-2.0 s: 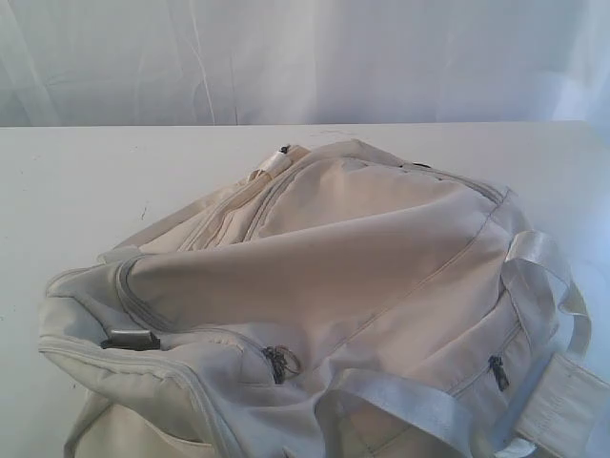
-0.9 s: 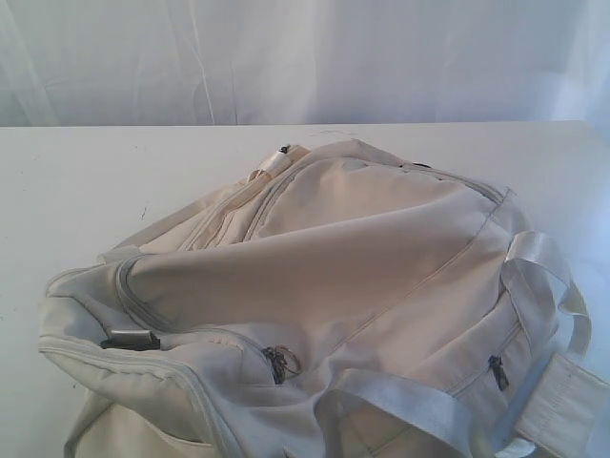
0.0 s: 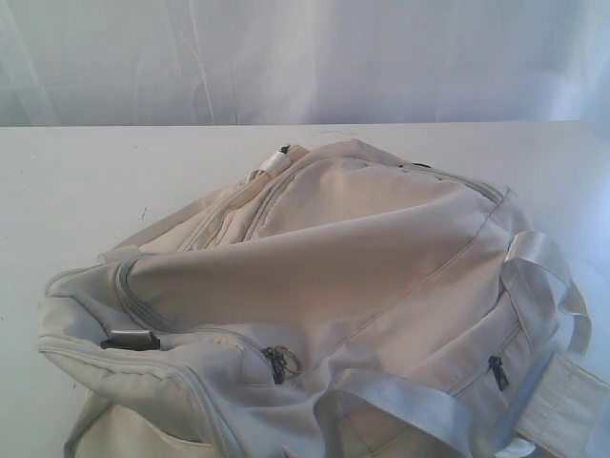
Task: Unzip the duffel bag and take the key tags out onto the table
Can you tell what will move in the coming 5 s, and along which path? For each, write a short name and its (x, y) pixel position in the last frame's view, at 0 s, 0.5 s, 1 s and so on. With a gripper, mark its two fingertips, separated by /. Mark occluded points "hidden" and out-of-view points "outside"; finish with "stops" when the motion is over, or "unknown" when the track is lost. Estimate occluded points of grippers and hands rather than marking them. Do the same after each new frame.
beige duffel bag: (319, 315) (319, 315) (319, 315) (319, 315) (319, 315) (319, 315) (319, 315) (303, 314) (260, 314) (239, 315) (239, 316)
robot's left gripper: outside outside outside outside outside (101, 369)/(102, 373) (168, 361)/(169, 367) (193, 369)/(182, 450) outside outside outside
robot's right gripper: outside outside outside/(459, 51) outside outside outside outside outside outside (522, 184)/(557, 183) (363, 187)/(406, 179)

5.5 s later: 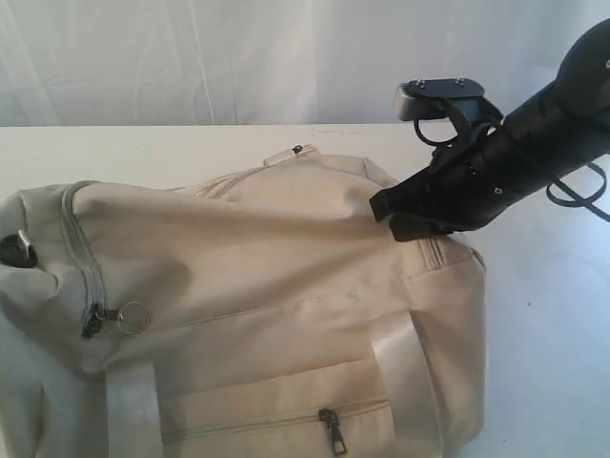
beige duffel bag: (240, 317) (274, 318) stops
robot's left gripper: outside outside outside outside outside outside (3, 386)/(6, 389) (13, 384)/(17, 386) (19, 391)/(23, 393) stops
robot's right gripper: (392, 235)/(397, 234) (465, 243)/(471, 243) (456, 247)/(513, 236) (462, 135)/(493, 129) (406, 164)/(406, 164) (257, 225)/(257, 225) (164, 315)/(173, 297) (166, 359)/(180, 298) (127, 393)/(142, 331) (130, 395)/(142, 356) (137, 343)/(138, 343)

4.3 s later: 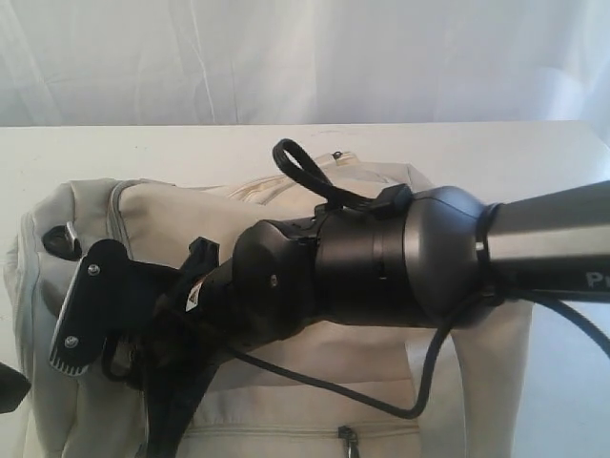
robot's right gripper: (129, 386)/(141, 347) (138, 362)/(138, 361) (138, 357)/(144, 347) (111, 424)/(140, 364) (110, 402)/(131, 363) (120, 384)/(122, 381) (112, 358)/(113, 356) (140, 375)/(141, 373) (126, 386)/(144, 352) stops

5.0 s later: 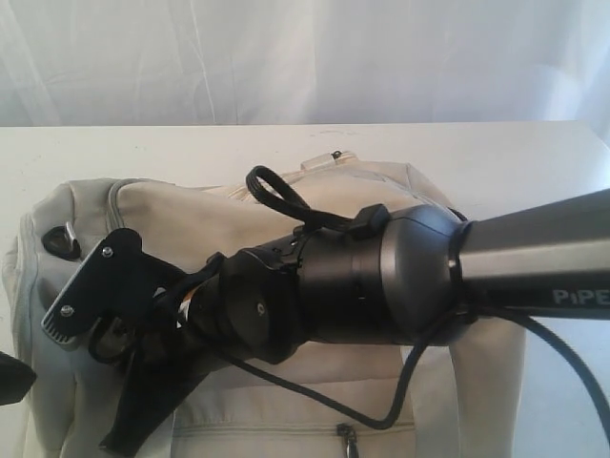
robot's left gripper: (24, 381)/(28, 384) (25, 381)/(28, 384) (25, 382)/(29, 384) (9, 342)/(70, 378) (76, 346)/(80, 347) (46, 393)/(50, 395) (45, 397)/(49, 399) (47, 394)/(51, 397) (21, 317)/(82, 345) (55, 223)/(125, 233) (117, 240)/(124, 241)
robot's right gripper: (122, 385)/(142, 352) (128, 366)/(129, 364) (129, 355)/(130, 353) (119, 251)/(119, 250) (112, 200)/(113, 198) (86, 189)/(86, 188) (100, 159)/(101, 158) (152, 162)/(152, 162) (133, 196)/(134, 195) (129, 167)/(130, 166) (129, 167)/(130, 166)

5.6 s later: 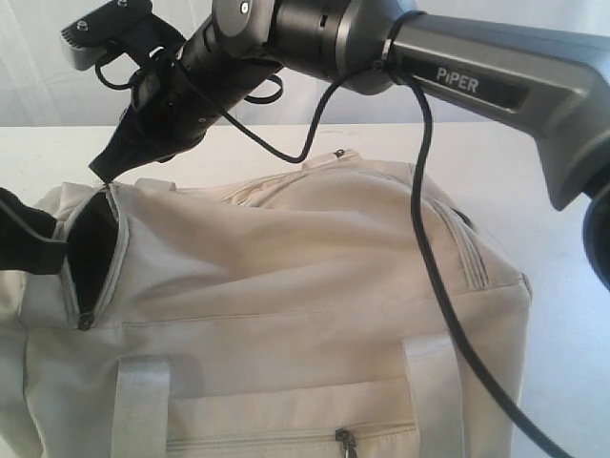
beige duffel bag: (261, 318) (260, 317) (259, 315) (258, 314) (258, 311) (258, 311) (258, 310) stops
robot's left gripper: (49, 224)/(53, 225) (33, 234)/(37, 235) (32, 235)/(37, 236) (32, 235)/(36, 236) outside/(60, 179) (132, 124)/(183, 140) (157, 164)/(164, 166) (112, 196)/(118, 199) (104, 195)/(110, 199) (102, 192)/(109, 196) (103, 190)/(110, 194)
robot's right gripper: (127, 158)/(128, 157) (145, 147)/(146, 147) (190, 146)/(192, 146) (233, 154)/(234, 154) (230, 139)/(231, 139) (224, 143)/(225, 143) (224, 143)/(225, 143) (238, 149)/(239, 148) (292, 123)/(293, 122) (382, 118)/(383, 117) (417, 124)/(418, 123)

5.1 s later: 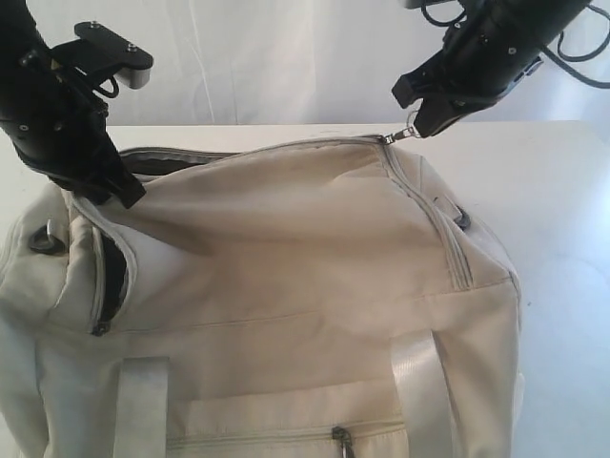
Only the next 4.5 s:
robot's left gripper: (103, 190)/(110, 194) (129, 154)/(177, 184) (366, 129)/(394, 159) (370, 149)/(375, 154) (350, 135)/(354, 140) (352, 136)/(357, 140) (326, 124)/(331, 127) (321, 130)/(327, 134) (320, 137)/(325, 141) (319, 123)/(324, 127)
robot's right gripper: (422, 129)/(423, 129) (434, 144)/(435, 144) (430, 153)/(431, 153) (429, 153)/(430, 152) (426, 152)/(427, 152) (448, 162)/(450, 162) (487, 178)/(487, 178) (470, 150)/(470, 150) (383, 170)/(402, 152) (375, 181)/(394, 162)

